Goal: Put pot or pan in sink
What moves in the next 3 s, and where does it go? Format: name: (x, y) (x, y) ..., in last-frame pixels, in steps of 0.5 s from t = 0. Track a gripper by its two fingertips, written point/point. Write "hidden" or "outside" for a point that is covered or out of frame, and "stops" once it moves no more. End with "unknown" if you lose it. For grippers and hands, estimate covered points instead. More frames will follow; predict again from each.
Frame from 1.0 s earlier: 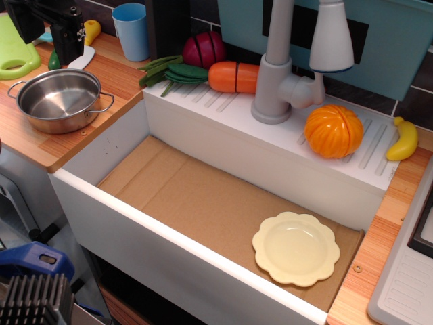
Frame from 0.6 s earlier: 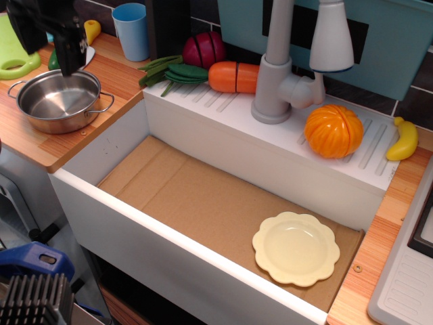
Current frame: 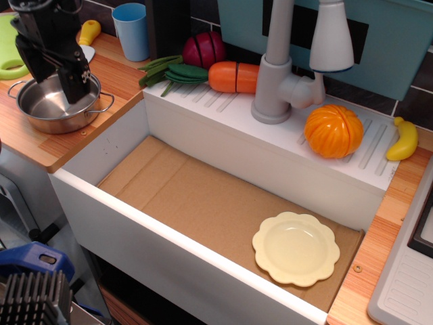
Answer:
stainless steel pot: (60, 100) (60, 100) (56, 100) (45, 115) (82, 130) (123, 153) (163, 177)
black robot gripper: (39, 81)/(72, 102) (48, 111)/(78, 130) (49, 121)/(72, 139) (70, 136)/(77, 141) (115, 145)/(121, 149) (154, 163)/(161, 167) (194, 181)/(200, 186)

